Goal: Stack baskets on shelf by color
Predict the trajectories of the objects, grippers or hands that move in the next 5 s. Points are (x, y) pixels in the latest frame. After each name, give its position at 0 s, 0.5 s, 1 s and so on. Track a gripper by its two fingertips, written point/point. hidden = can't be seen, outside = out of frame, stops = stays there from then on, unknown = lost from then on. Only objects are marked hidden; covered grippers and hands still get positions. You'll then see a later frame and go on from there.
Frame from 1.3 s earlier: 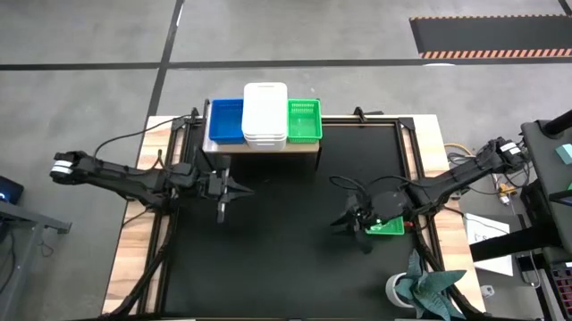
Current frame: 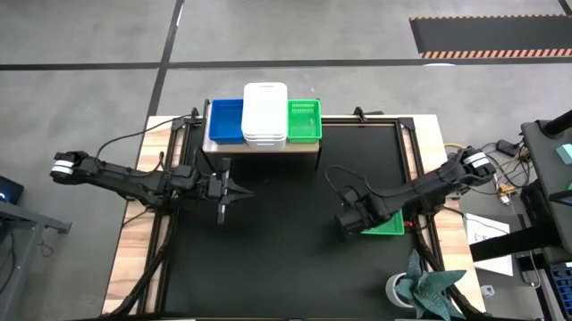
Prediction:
green plastic basket: (382, 221) (382, 221) (374, 217) (365, 212) (338, 173) (312, 135) (309, 129) (305, 123) stops
left gripper: (254, 193)/(254, 194) (254, 193)/(254, 194) (254, 193)/(254, 194) (254, 193)/(254, 194) (254, 193)/(254, 194) (254, 193)/(254, 194) (254, 193)/(254, 194) (254, 193)/(254, 194) (250, 192)/(250, 194) (242, 190)/(242, 192) (230, 185)/(230, 187)
right gripper: (357, 220)/(368, 225) (361, 222)/(366, 224) (357, 222)/(361, 224) (353, 221)/(357, 224) (335, 183)/(337, 186) (316, 145)/(318, 149) (311, 141)/(314, 145) (306, 136)/(310, 141) (304, 134)/(309, 143) (307, 136)/(311, 154) (331, 156)/(331, 172)

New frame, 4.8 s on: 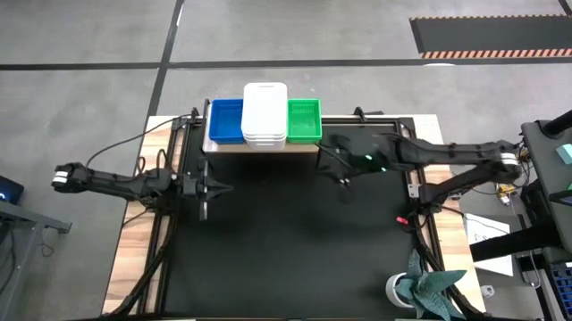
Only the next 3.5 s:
left gripper: (234, 187)/(234, 189) (223, 183)/(223, 185) stops
right gripper: (317, 146)/(317, 170) (352, 171)/(352, 176) (358, 175)/(358, 179) (363, 179)/(363, 182) (369, 183)/(369, 185) stops

